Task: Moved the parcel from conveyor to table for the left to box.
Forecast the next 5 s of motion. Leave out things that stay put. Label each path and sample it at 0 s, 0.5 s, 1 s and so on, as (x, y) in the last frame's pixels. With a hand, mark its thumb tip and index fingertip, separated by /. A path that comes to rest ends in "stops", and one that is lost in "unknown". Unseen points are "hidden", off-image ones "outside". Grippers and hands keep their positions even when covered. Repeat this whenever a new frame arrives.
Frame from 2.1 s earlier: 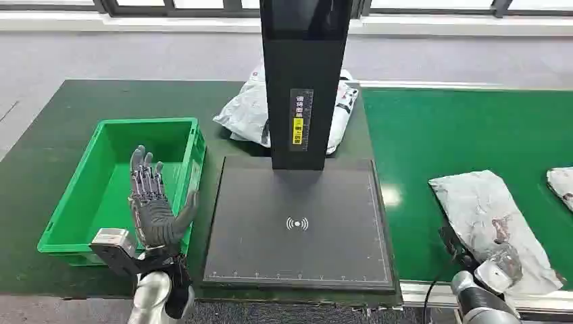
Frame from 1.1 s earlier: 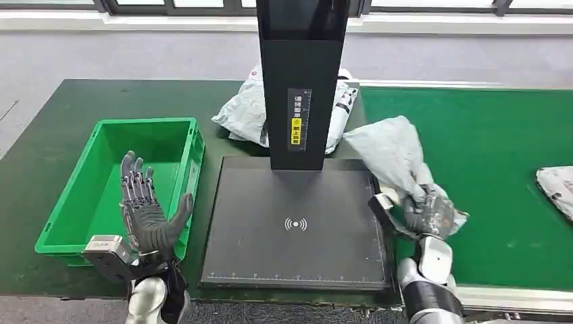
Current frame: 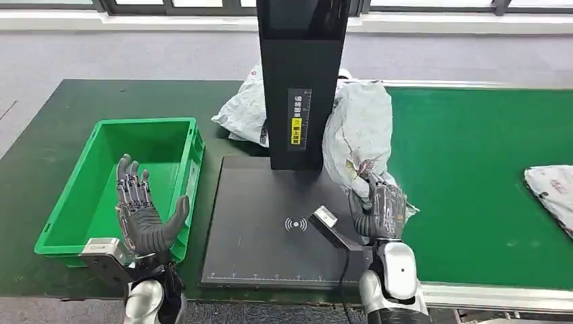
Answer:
crumpled grey mailer parcel: (363, 149) (309, 176) (267, 198) (271, 203) (274, 206) (275, 207) (275, 207) (271, 208) (248, 190) (207, 147) (164, 116)
grey mailer with dark red print: (558, 201) (556, 204) (555, 207) (553, 210) (550, 212) (547, 215) (543, 217) (538, 219) (533, 219) (529, 219) (525, 219)
left robot hand: (184, 198)/(146, 171) (189, 200)/(152, 173) (194, 202)/(158, 175) (201, 203)/(162, 175) (231, 215)/(195, 176) (275, 225)/(258, 177) (285, 214)/(287, 180) (293, 211)/(291, 191) (279, 195)/(272, 182) (240, 152)/(230, 135) (198, 119)/(186, 100)
right robot hand: (352, 191)/(368, 175) (312, 216)/(321, 195) (284, 234)/(291, 204) (300, 217)/(331, 166) (338, 213)/(393, 141) (390, 228)/(455, 136) (407, 237)/(461, 135) (407, 235)/(461, 136) (398, 226)/(457, 138) (379, 210)/(454, 142) (364, 199)/(451, 148)

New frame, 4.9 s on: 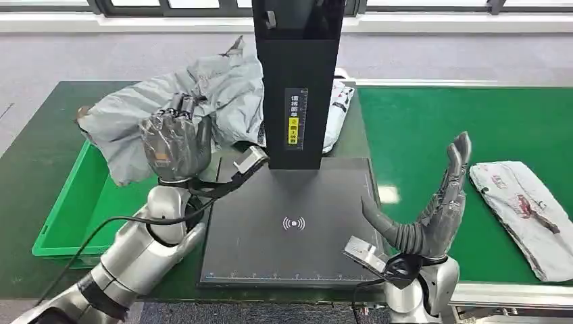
crumpled grey mailer parcel: (175, 112) (121, 134) (112, 161) (138, 182) (144, 187) stops
grey mailer with dark red print: (526, 219) (521, 219) (517, 219) (513, 219) (509, 219) (506, 219) (501, 219) (496, 219) (492, 219) (486, 219) (481, 219)
left robot hand: (208, 116)/(196, 98) (158, 128)/(143, 111) (147, 143)/(133, 131) (149, 153)/(112, 112) (161, 164)/(124, 119) (176, 176)/(144, 132) (188, 193)/(171, 149) (201, 200)/(189, 153) (208, 200)/(190, 153) stops
right robot hand: (364, 197)/(452, 145) (363, 209)/(445, 161) (364, 216)/(446, 168) (364, 222)/(442, 174) (387, 223)/(460, 178) (417, 224)/(482, 181) (461, 226)/(522, 185) (501, 224)/(569, 228) (507, 247)/(569, 226) (496, 254)/(528, 242) (487, 250)/(512, 240)

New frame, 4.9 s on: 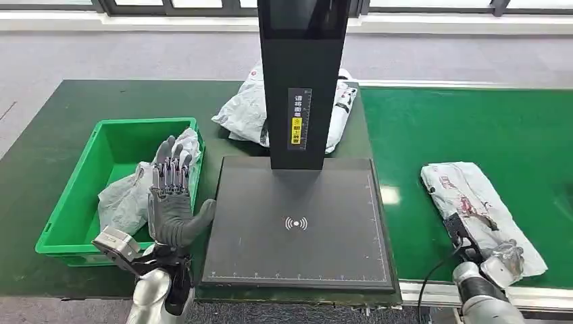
grey mailer with dark red print: (482, 219) (476, 219) (457, 210) (428, 181) (403, 169) (379, 163) (358, 182) (337, 200) (321, 215) stops
white mailer with red and black graphics: hidden hidden (571, 201) (569, 206) (568, 210) (566, 215) (565, 218) (563, 222) (561, 225) (559, 228) (557, 230)
left robot hand: (212, 201)/(190, 156) (212, 201)/(190, 156) (210, 202)/(184, 161) (211, 206)/(182, 166) (216, 208)/(184, 170) (220, 210)/(186, 173) (221, 210)/(186, 173) (222, 210)/(186, 173) (229, 210)/(196, 174) (260, 211)/(246, 175) (291, 213)/(296, 175)
right robot hand: (487, 251)/(513, 241) (484, 248)/(509, 239) (476, 240)/(495, 234) (439, 201)/(459, 192) (429, 201)/(454, 186) (416, 202)/(447, 181) (395, 208)/(433, 178) (373, 215)/(418, 175) (363, 224)/(413, 172) (401, 240)/(446, 170) (440, 257)/(479, 168)

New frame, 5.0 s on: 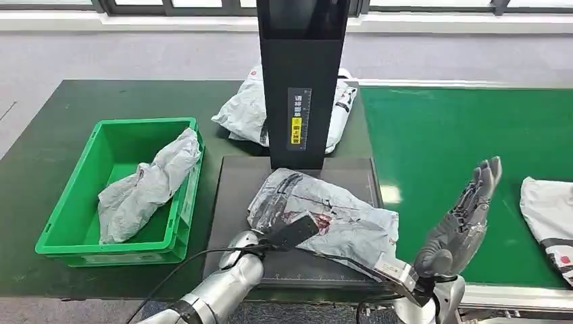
grey mailer with dark red print: (322, 219) (324, 221) (322, 228) (311, 203) (268, 149) (193, 122) (141, 140) (140, 164) (147, 177) stops
white mailer with red and black graphics: (557, 230) (554, 232) (552, 233) (550, 233) (547, 234) (544, 235) (541, 235) (539, 235) (536, 235) (533, 235) (528, 235)
left robot hand: (291, 213)/(296, 175) (304, 220)/(307, 192) (304, 221)/(300, 207) (299, 198)/(291, 183) (249, 155)/(239, 139) (174, 134)/(161, 120) (124, 153)/(108, 143) (119, 170)/(86, 147) (127, 181)/(67, 140) (47, 163)/(2, 201) (122, 180)/(109, 140)
right robot hand: (440, 257)/(479, 168) (442, 256)/(481, 168) (442, 256)/(481, 168) (441, 255)/(479, 168) (441, 256)/(482, 170) (437, 255)/(482, 172) (432, 255)/(478, 174) (427, 253)/(475, 171) (425, 251)/(474, 168) (441, 260)/(495, 182) (469, 212)/(545, 179)

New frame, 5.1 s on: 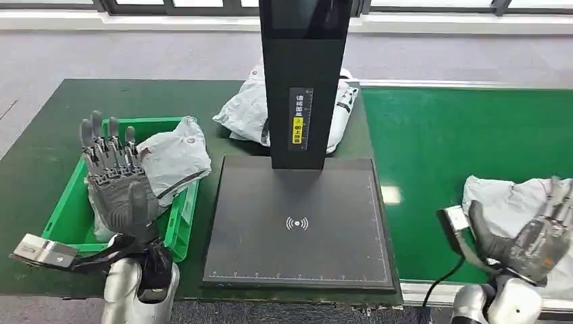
white mailer with red and black graphics: (527, 235) (523, 235) (518, 236) (514, 236) (509, 234) (503, 231) (488, 224) (441, 201) (394, 179) (372, 185) (356, 197)
left robot hand: (137, 183)/(131, 128) (184, 203)/(181, 151) (192, 204)/(182, 152) (196, 202)/(183, 154) (199, 201)/(183, 156) (200, 202)/(182, 159) (203, 203)/(183, 163) (210, 207)/(186, 168) (218, 210)/(190, 173) (224, 212)/(192, 173) (230, 213)/(194, 172)
right robot hand: (475, 202)/(555, 178) (475, 197)/(548, 176) (476, 230)/(545, 209) (473, 252)/(524, 235) (472, 255)/(509, 237) (463, 241)/(485, 228) (449, 224)/(461, 215) (421, 200)/(432, 189) (393, 177)/(404, 164) (364, 184)/(382, 151) (333, 198)/(363, 142)

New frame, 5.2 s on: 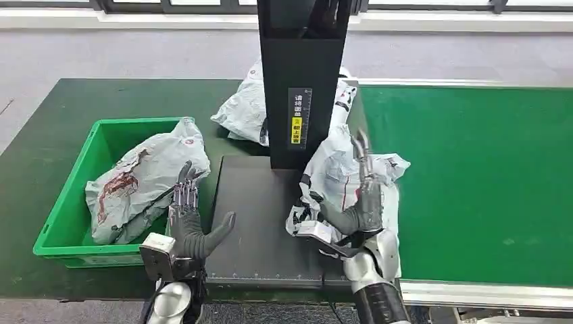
white mailer with red and black graphics: (349, 202) (349, 202) (349, 202) (352, 207) (357, 212) (351, 212) (291, 192) (211, 164) (192, 157) (165, 159) (152, 159)
left robot hand: (233, 213)/(195, 171) (256, 206)/(211, 156) (309, 183)/(272, 123) (307, 196)/(286, 156) (310, 211)/(300, 195) (309, 213)/(302, 201) (268, 175)/(260, 163) (204, 125)/(192, 111) (143, 123)/(128, 106) (114, 133)/(97, 118) (90, 141)/(72, 128)
right robot hand: (321, 204)/(355, 139) (420, 224)/(541, 152) (432, 197)/(571, 175) (439, 190)/(570, 175) (443, 189)/(568, 170) (428, 186)/(551, 155) (413, 186)/(529, 145) (402, 187)/(509, 143) (399, 192)/(500, 150) stops

